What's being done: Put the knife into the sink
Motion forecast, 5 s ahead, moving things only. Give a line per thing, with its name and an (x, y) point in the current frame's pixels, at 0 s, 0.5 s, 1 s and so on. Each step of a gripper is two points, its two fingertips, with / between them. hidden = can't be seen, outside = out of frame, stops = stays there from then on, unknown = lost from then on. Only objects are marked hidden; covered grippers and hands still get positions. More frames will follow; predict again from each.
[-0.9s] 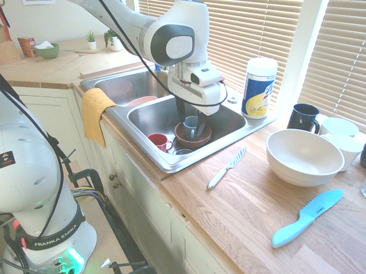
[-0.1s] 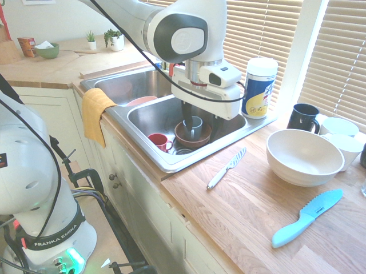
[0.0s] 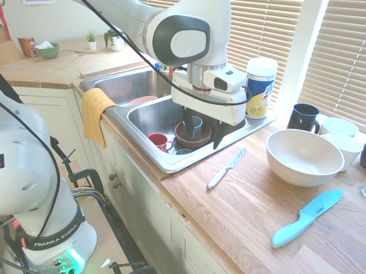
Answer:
white knife with patterned blade: (227, 168) (227, 168) (227, 168) (227, 168) (227, 168) (225, 168) (224, 167) (216, 141) (201, 118) (194, 122) (196, 136)
gripper: (216, 147)/(194, 136) (219, 170)/(195, 157) (224, 180)/(200, 167) (226, 185)/(203, 171) (225, 184)/(205, 172) (221, 180)/(209, 173) (217, 177)/(213, 175) (217, 154)/(215, 153) (191, 123)/(190, 123) (183, 130)/(182, 129) (187, 142)/(186, 142)

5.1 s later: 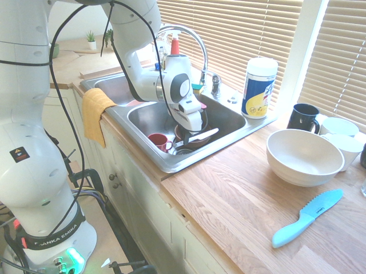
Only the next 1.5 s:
white knife with patterned blade: (196, 138) (197, 148) stops
gripper: (188, 144)/(187, 143) (193, 153)/(192, 152) stops

